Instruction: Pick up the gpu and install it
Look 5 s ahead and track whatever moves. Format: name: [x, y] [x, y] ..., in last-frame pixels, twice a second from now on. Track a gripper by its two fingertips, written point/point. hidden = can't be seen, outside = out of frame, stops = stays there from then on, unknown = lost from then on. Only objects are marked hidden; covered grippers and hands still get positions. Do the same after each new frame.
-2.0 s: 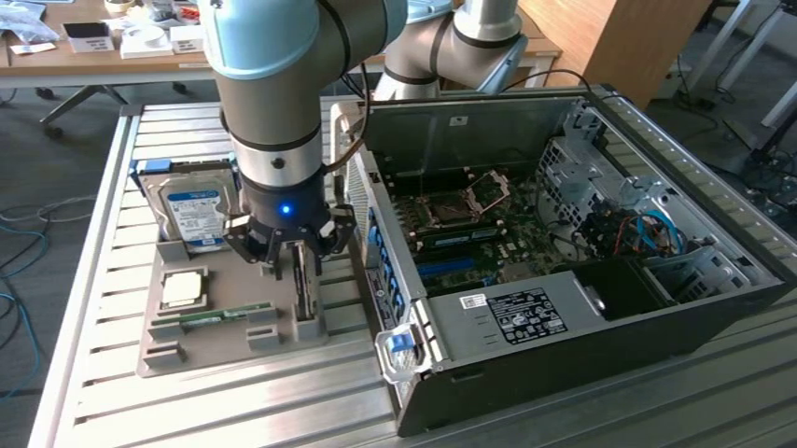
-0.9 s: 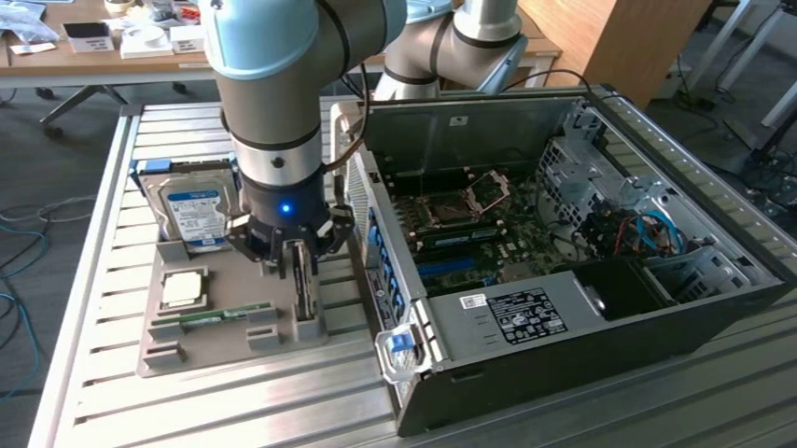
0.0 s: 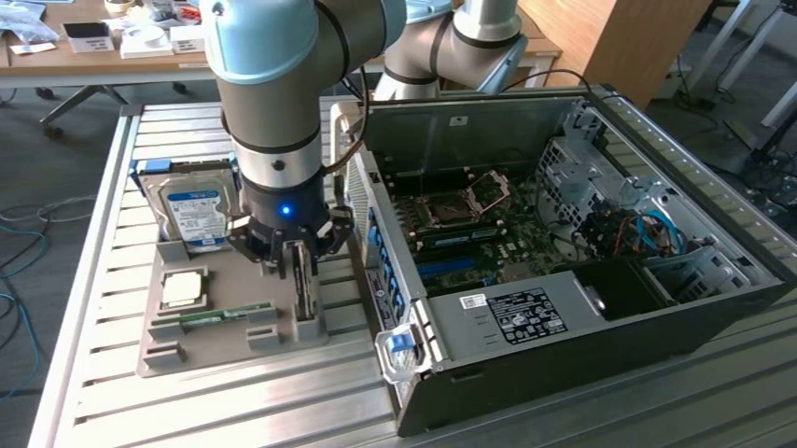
gripper: [316, 268]/[287, 272] [316, 269]/[288, 272] [316, 269]/[288, 272] [313, 269]/[291, 272] [309, 270]/[295, 272] [309, 270]/[295, 272] [308, 270]/[295, 272] [308, 270]/[295, 272] [308, 266]/[294, 269] [307, 261]/[293, 263] [306, 253]/[292, 255]

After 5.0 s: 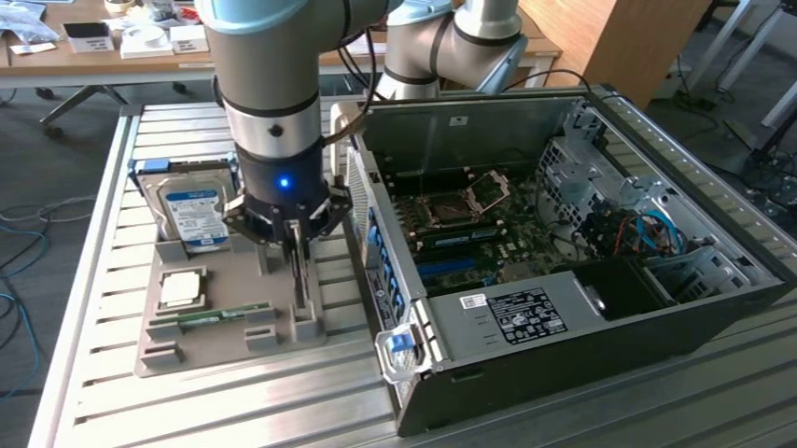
graphics card: [299, 256] [297, 247] [295, 235] [294, 223] [293, 210] [292, 199] [290, 188] [289, 178] [288, 170] stops
gripper: [306, 253]/[292, 255] [305, 243]/[290, 245] [304, 230]/[288, 232] [302, 217]/[286, 219] [301, 205]/[285, 207] [300, 193]/[283, 195] [298, 182]/[281, 184] [297, 172]/[280, 174] [296, 163]/[278, 165] stops

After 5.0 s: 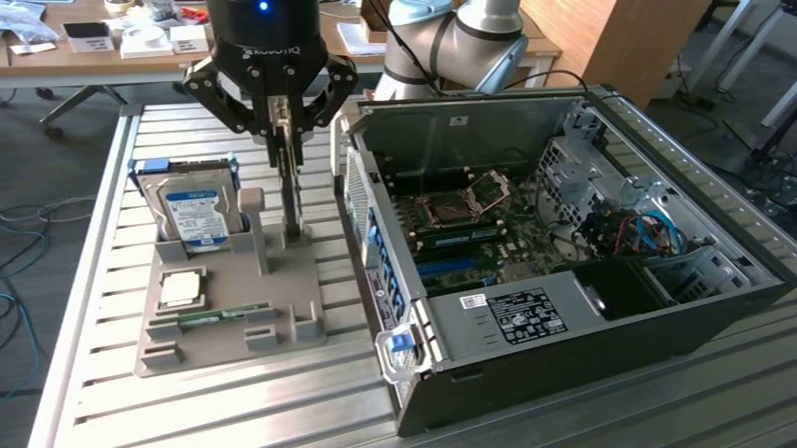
graphics card: [288, 165] [289, 165] [292, 164] [304, 162] [319, 160] [334, 158] [351, 157] [369, 155] [387, 153] [406, 152] [424, 150]
gripper: [296, 161]/[278, 163] [296, 161]/[278, 163] [299, 160]/[281, 162] [309, 159]/[291, 161] [323, 158]/[305, 159] [339, 156]/[321, 158] [355, 154]/[338, 156] [372, 152]/[355, 153] [389, 150]/[373, 151] [408, 148]/[392, 149] [426, 145]/[410, 147]

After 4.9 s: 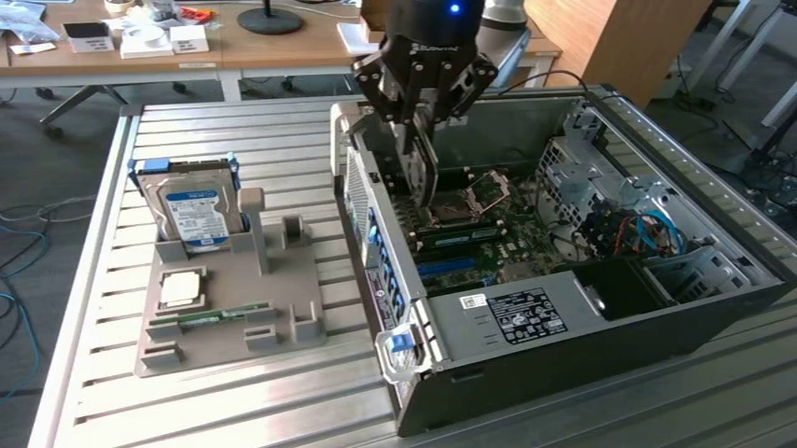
graphics card: [421, 151] [434, 149] [448, 148] [461, 146] [474, 145] [487, 143] [497, 142] [505, 141] [514, 139] [522, 138] [531, 136]
gripper: [422, 146]/[407, 147] [439, 144]/[423, 145] [454, 142]/[438, 144] [467, 141]/[452, 142] [480, 139]/[466, 140] [492, 138]/[478, 139] [502, 136]/[488, 138] [510, 135]/[497, 137] [518, 134]/[505, 136] [529, 133]/[515, 135] [539, 132]/[526, 133]

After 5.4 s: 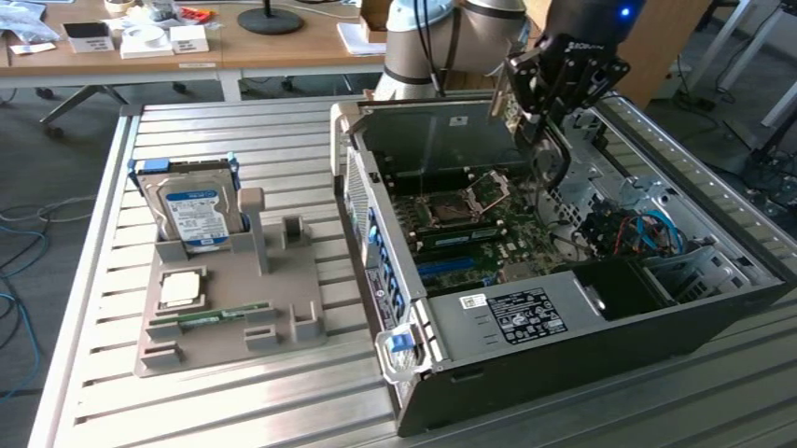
graphics card: [539, 136] [547, 134] [551, 133] [553, 133] [555, 133] [558, 133] [562, 132] [562, 132] [563, 132] [569, 131] [575, 130]
gripper: [547, 131]/[533, 132] [555, 130]/[542, 131] [561, 129]/[549, 131] [561, 129]/[549, 131] [562, 129]/[550, 130] [568, 129]/[555, 130] [571, 128]/[559, 129] [572, 128]/[559, 129] [573, 128]/[560, 129] [581, 127]/[568, 128] [588, 126]/[576, 127]

